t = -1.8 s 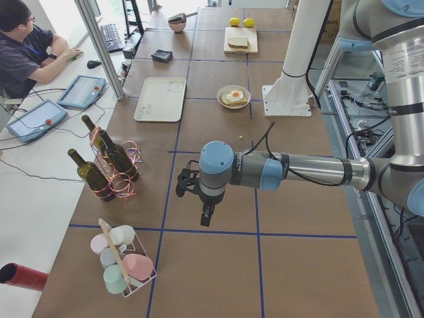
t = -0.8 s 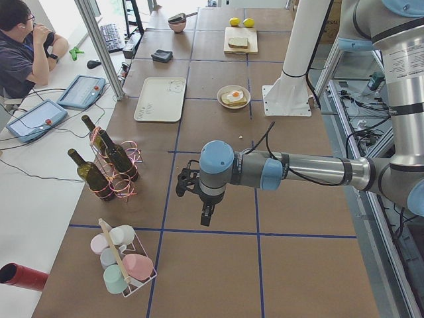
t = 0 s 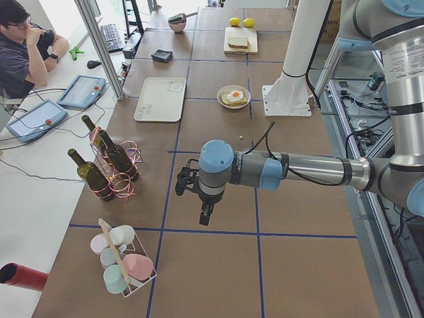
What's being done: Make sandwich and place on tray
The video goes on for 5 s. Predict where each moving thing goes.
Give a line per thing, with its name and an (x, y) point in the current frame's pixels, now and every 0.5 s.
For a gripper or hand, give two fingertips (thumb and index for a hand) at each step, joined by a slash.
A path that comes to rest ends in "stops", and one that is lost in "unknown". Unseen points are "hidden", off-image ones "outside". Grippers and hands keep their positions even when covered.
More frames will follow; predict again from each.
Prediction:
plain bread slice: (238, 42) (238, 42) (238, 42) (238, 42) (238, 42) (238, 42) (238, 42) (238, 42) (238, 43) (238, 44) (235, 52)
hand on the left: (30, 27)/(38, 28) (29, 26)/(36, 27) (28, 26)/(34, 26) (26, 26)/(31, 25) (25, 26)/(28, 24) (25, 26)/(28, 22) (27, 26)/(30, 20) (28, 26)/(32, 17) (31, 26)/(35, 19) (34, 26)/(39, 21) (36, 27)/(41, 22)
robot's right gripper: (224, 10)/(223, 6) (227, 21)/(226, 18) (231, 32)/(231, 30) (236, 39)/(235, 37) (237, 41)/(237, 39) stops

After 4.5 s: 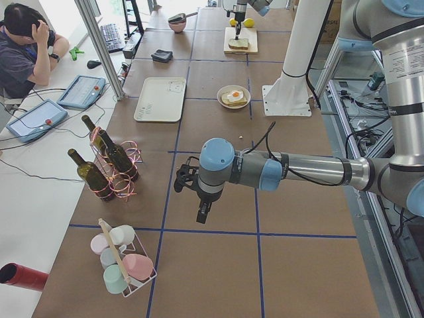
plain bread slice: (238, 44) (235, 53) (231, 61) (228, 70) (232, 86) (234, 92) stops
hand on the left: (34, 26)/(39, 21) (36, 27)/(41, 22) (39, 28)/(43, 23) (42, 28)/(45, 24) (41, 28)/(46, 22) (41, 30)/(45, 25) (40, 34)/(45, 30) (40, 38)/(44, 35) (29, 40)/(35, 38) (22, 42)/(26, 39) (20, 43)/(20, 39)
robot's left gripper: (202, 219)/(209, 196) (202, 219)/(209, 197) (202, 218)/(209, 196) (202, 218)/(209, 196) (202, 220)/(209, 197) (203, 220)/(210, 198) (204, 221)/(211, 198) (202, 218)/(209, 196) (191, 205)/(202, 184) (170, 181)/(186, 165) (173, 150)/(188, 135)
robot's right gripper: (238, 43)/(238, 42) (239, 42)/(239, 42) (231, 48)/(231, 48) (226, 63)/(226, 63) (232, 81)/(232, 81) (232, 88)/(232, 88) (230, 88)/(229, 88) (220, 77)/(220, 75) (204, 58)/(205, 53) (200, 33)/(198, 27) (211, 11)/(208, 5)

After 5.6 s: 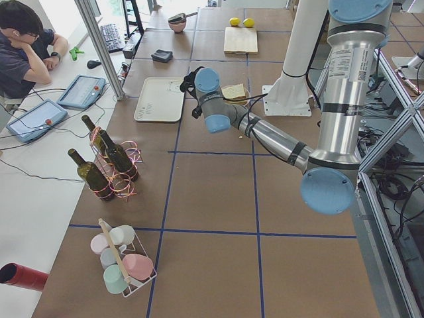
plain bread slice: (233, 92) (233, 92) (233, 92) (233, 92) (233, 92) (233, 92) (228, 90) (218, 87) (208, 84) (180, 87) (156, 89)
white plate with egg toast: (234, 97) (234, 97) (234, 97) (234, 97) (234, 97) (234, 97) (229, 95) (220, 91) (209, 88) (182, 90) (159, 92)
robot's left gripper: (202, 113)/(213, 98) (217, 112)/(221, 97) (230, 108)/(230, 97) (234, 109)/(233, 103) (236, 112)/(235, 105) (235, 112)/(235, 108) (235, 110)/(235, 109) (229, 105)/(229, 104) (205, 98)/(205, 97) (171, 99)/(171, 98) (159, 103)/(159, 102)

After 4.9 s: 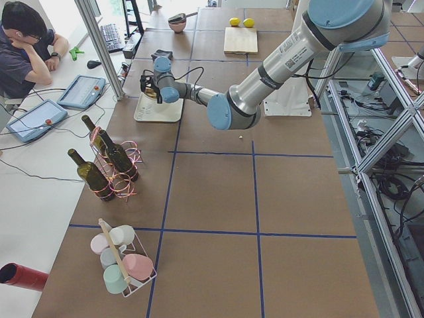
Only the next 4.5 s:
robot's left gripper: (159, 102)/(159, 101) (156, 104)/(156, 101) (148, 105)/(151, 92) (149, 101)/(158, 89) (147, 132)/(159, 118) (174, 195)/(183, 175) (207, 231)/(213, 207) stops

